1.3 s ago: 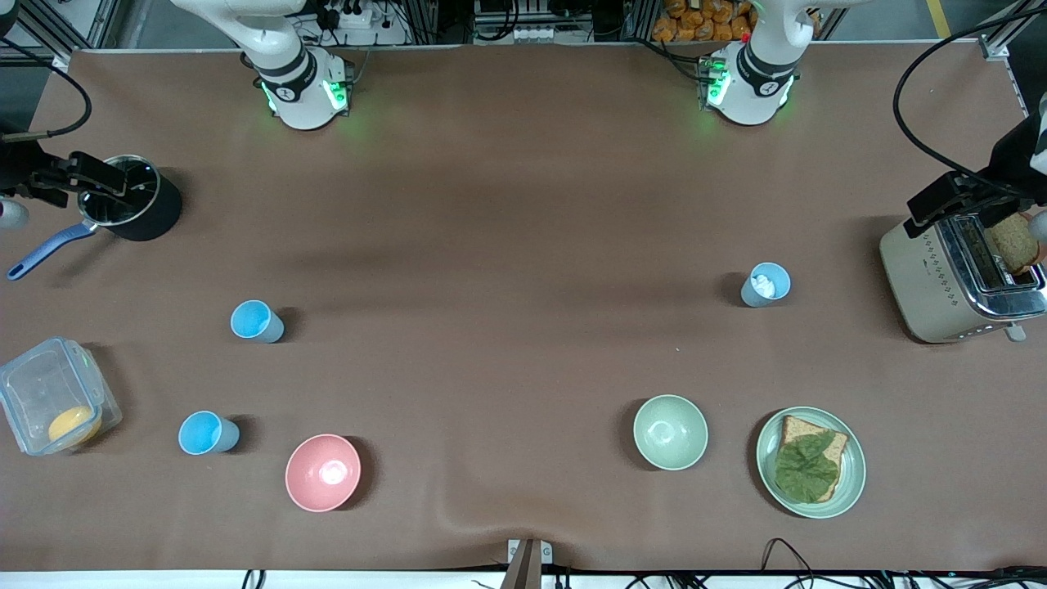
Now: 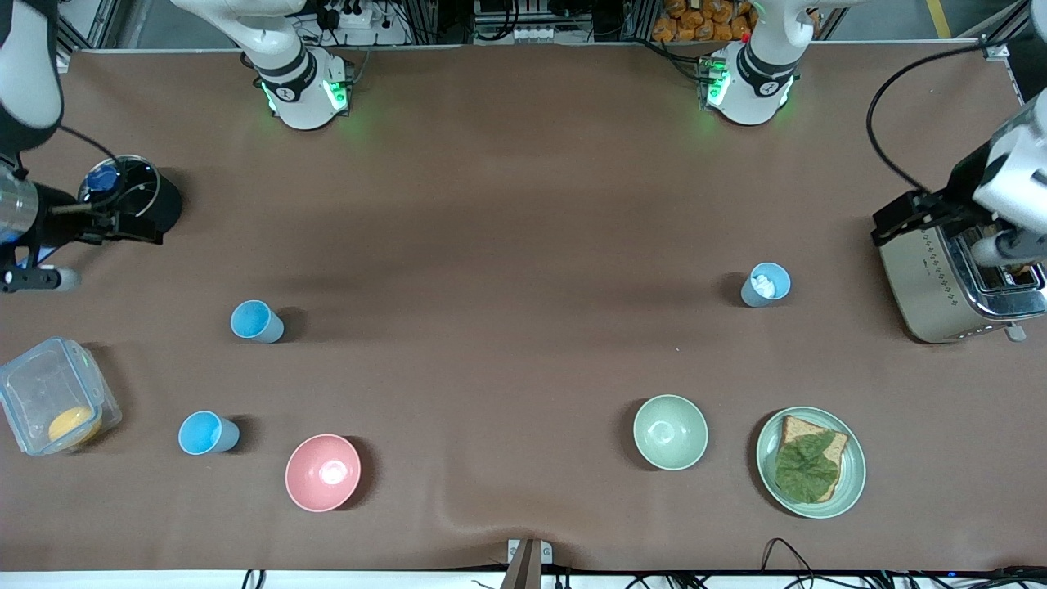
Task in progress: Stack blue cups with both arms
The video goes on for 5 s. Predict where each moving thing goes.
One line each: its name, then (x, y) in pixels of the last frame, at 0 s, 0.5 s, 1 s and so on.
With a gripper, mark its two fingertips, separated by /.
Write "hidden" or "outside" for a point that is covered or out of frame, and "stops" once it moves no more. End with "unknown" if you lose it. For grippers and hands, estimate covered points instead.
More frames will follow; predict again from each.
pale blue cup with white contents: (766, 285) (766, 285) (766, 285) (766, 285) (766, 285) (766, 285) (766, 285) (749, 280) (712, 280) (647, 263) (582, 251)
robot's left gripper: (878, 242)/(944, 233) (807, 279)/(861, 273) (756, 280)/(804, 278) (747, 281)/(792, 278) (773, 283)/(812, 282) (762, 277)/(794, 277) (762, 279)/(781, 279) (762, 282)/(763, 282) (725, 282)/(727, 281) (662, 261)/(663, 260) (595, 245)/(597, 244)
robot's right gripper: (105, 239)/(161, 238) (141, 295)/(189, 298) (174, 316)/(218, 318) (197, 327)/(241, 327) (214, 325)/(256, 325) (233, 322)/(252, 322) (242, 320)/(243, 320) stops

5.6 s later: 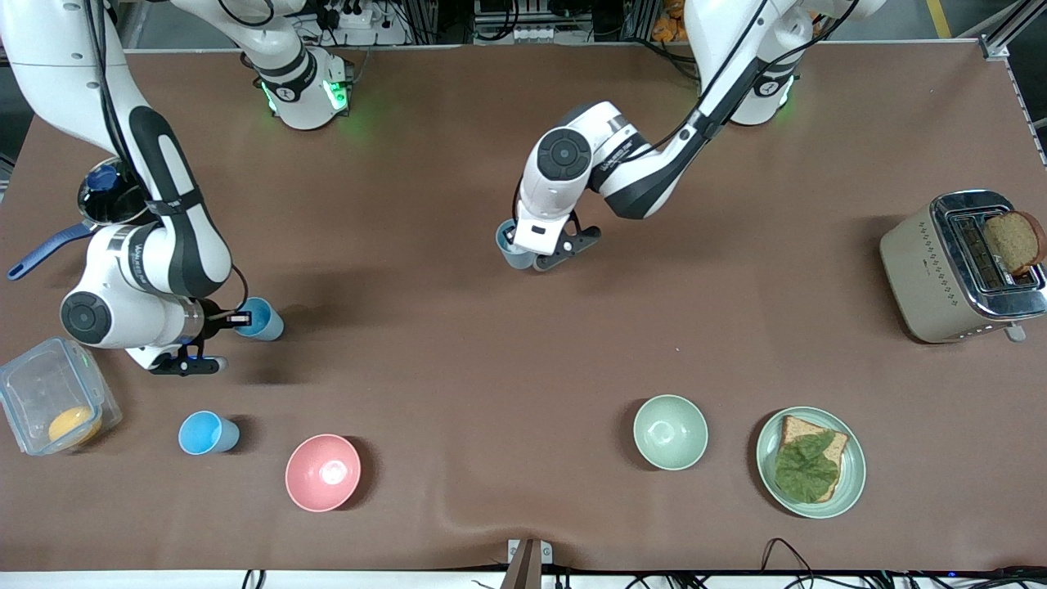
blue cup: (257, 319) (257, 319) (257, 319) (257, 319) (268, 312) (278, 305) (296, 296) (371, 267) (446, 238) (465, 235) (466, 240)
pale blue cup with white contents: (517, 244) (503, 245) (488, 246) (474, 247) (473, 250) stops
robot's left gripper: (529, 238)/(530, 237) (504, 221)/(505, 220) (496, 229)/(498, 228) (486, 241)/(488, 241) (477, 249)/(482, 247) (459, 264)/(492, 246) (539, 231)/(593, 212) (681, 230)/(743, 210) (769, 220)/(833, 198) (823, 218)/(894, 205) (872, 215)/(945, 202)
robot's right gripper: (243, 320)/(244, 320) (243, 320)/(244, 320) (243, 320)/(244, 320) (243, 320)/(244, 320) (243, 320)/(244, 320) (244, 319)/(245, 319) (280, 296)/(282, 296) (389, 248)/(391, 248) (448, 223)/(449, 224) (447, 230)/(449, 231) (451, 234)/(452, 234)

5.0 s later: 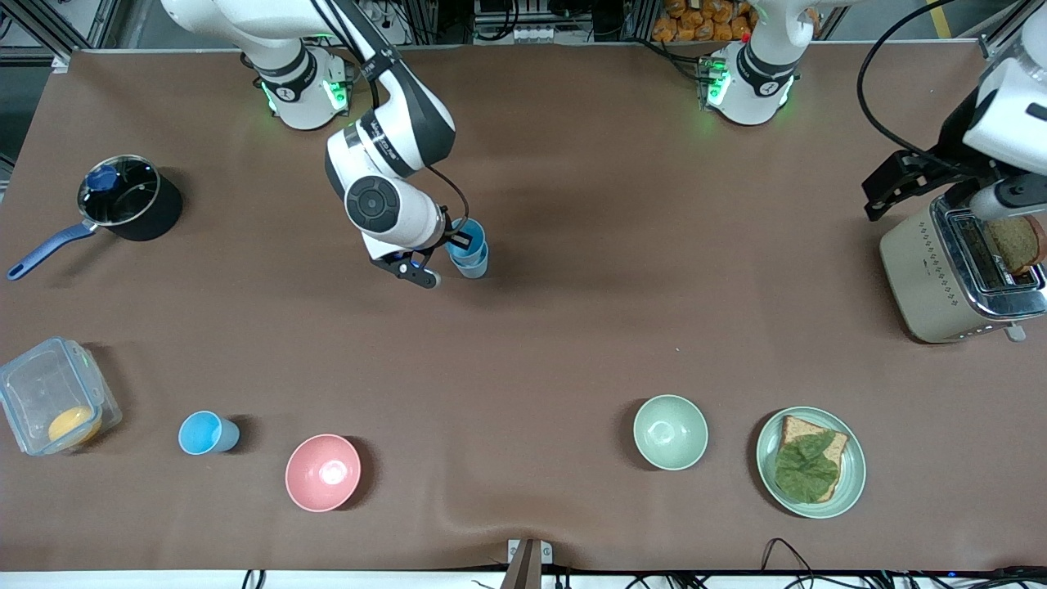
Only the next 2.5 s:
robot's right gripper: (451, 234)/(453, 234) (454, 235)/(457, 235) (427, 230)/(458, 244) (293, 263)/(339, 276) (155, 243)/(208, 244) (71, 194)/(136, 191)

